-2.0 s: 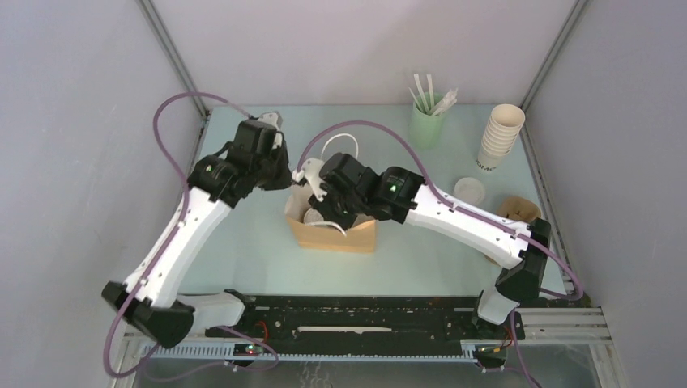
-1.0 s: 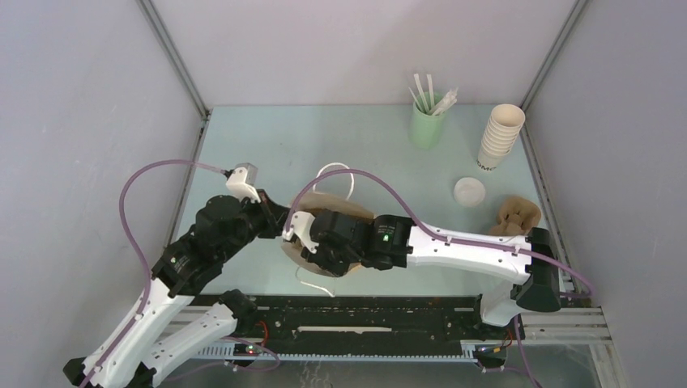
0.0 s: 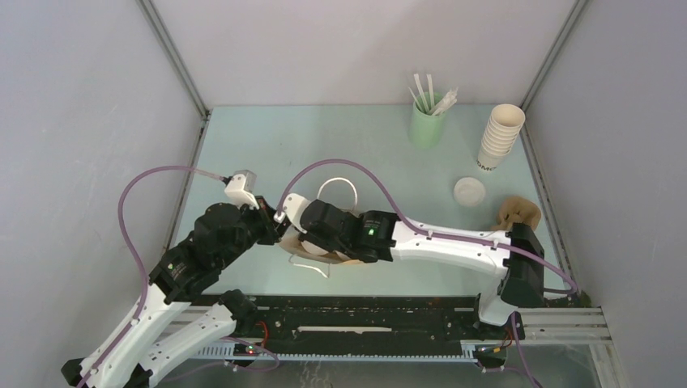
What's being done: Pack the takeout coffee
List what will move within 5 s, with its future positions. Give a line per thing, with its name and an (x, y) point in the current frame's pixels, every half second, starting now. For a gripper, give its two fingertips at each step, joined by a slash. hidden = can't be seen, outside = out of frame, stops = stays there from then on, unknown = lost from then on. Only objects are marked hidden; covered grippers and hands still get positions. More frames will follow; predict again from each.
brown paper bag with white handles: (327, 235) (325, 237) (331, 208) (330, 204) (330, 200) (329, 196) stops
coffee cup with white lid: (316, 244) (315, 247) (311, 224) hidden hidden hidden hidden hidden (308, 196) stops
robot's left gripper: (293, 217)/(293, 217) (291, 215)/(291, 215) (286, 203)/(292, 202) (247, 195)/(280, 191) (254, 193)/(284, 189) (256, 191)/(284, 185) (251, 194)/(278, 187) (236, 205)/(263, 198) (232, 208)/(261, 201) (232, 207)/(262, 201) (234, 207)/(268, 203)
robot's right gripper: (318, 228)/(318, 228) (312, 228)/(312, 228) (312, 213)/(312, 213) (313, 201)/(313, 201) (308, 203)/(309, 202) (313, 200)/(317, 194) (309, 196)/(312, 193) (303, 194)/(305, 191) (302, 189)/(307, 183) (311, 176)/(321, 166) (394, 90)/(422, 83)

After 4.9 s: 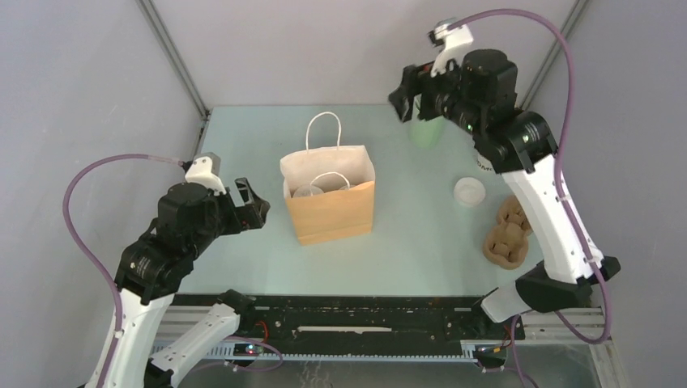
white wrapped straw: hidden hidden hidden hidden (403, 85) (357, 144) (337, 166) (330, 170) (329, 174) (330, 179) (331, 183)
robot's right gripper: (386, 98)/(414, 88) (393, 101)/(418, 99) (398, 94)/(418, 90) (416, 83)/(417, 83) (407, 53)/(407, 53) (363, 109)/(363, 109) (322, 135)/(322, 135) (310, 146)/(329, 131) (354, 104)/(375, 96) (320, 152)/(334, 147) (322, 168)/(336, 163)

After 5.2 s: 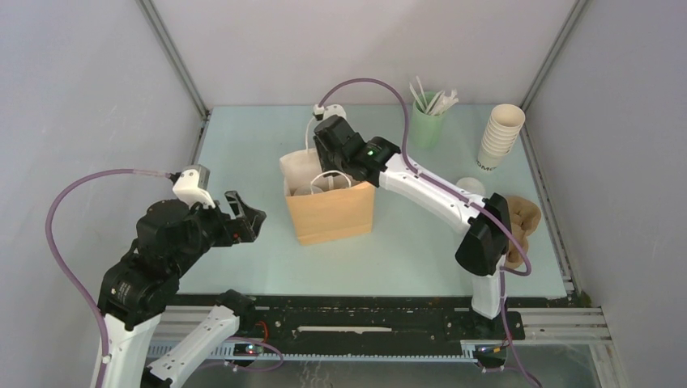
white wrapped straw: (331, 183) (322, 190) (319, 188) (315, 186) stops
white wrapped straw: (421, 93) (421, 93) (421, 93) (421, 93) (421, 93) hidden hidden hidden hidden (420, 93) (365, 159)
robot's right gripper: (324, 165)/(335, 162) (323, 160)/(323, 160) (327, 154)/(327, 154) (328, 170)/(332, 161) (323, 140)/(344, 117) (394, 95)/(419, 90) (403, 98)/(422, 94) (411, 89)/(415, 88) (416, 73)/(416, 73) (430, 24)/(430, 24) (347, 123)/(347, 123)

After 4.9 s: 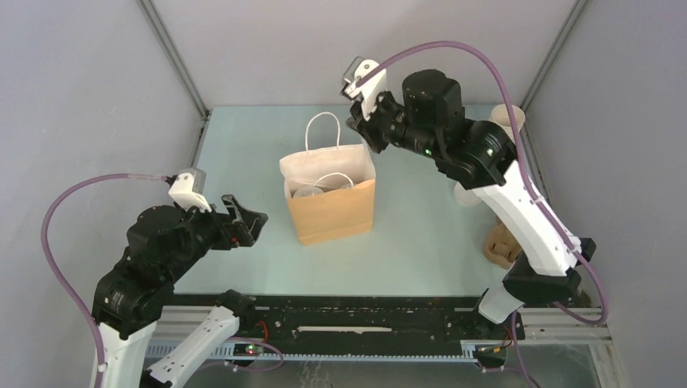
white wrapped straw: (365, 159) hidden hidden (320, 189) (321, 189) (322, 190) (323, 189) (325, 188) (330, 175) (323, 183) (325, 188)
robot's left gripper: (235, 215)/(266, 213) (235, 219)/(265, 217) (231, 222)/(261, 220) (233, 218)/(264, 216) (271, 187)/(295, 185) (301, 178)/(313, 173) (309, 181)/(319, 176) (318, 180)/(318, 180) (313, 166)/(313, 166) (302, 174)/(309, 171) (253, 156)/(282, 148)
robot's right gripper: (351, 119)/(351, 119) (319, 155)/(319, 155) (319, 178)/(321, 170) (309, 161)/(331, 126) (325, 180)/(343, 166) (368, 165)/(388, 155) (371, 169)/(391, 158) (375, 170)/(395, 159) (378, 171)/(398, 159) (378, 170)/(398, 158) (373, 165)/(398, 153)

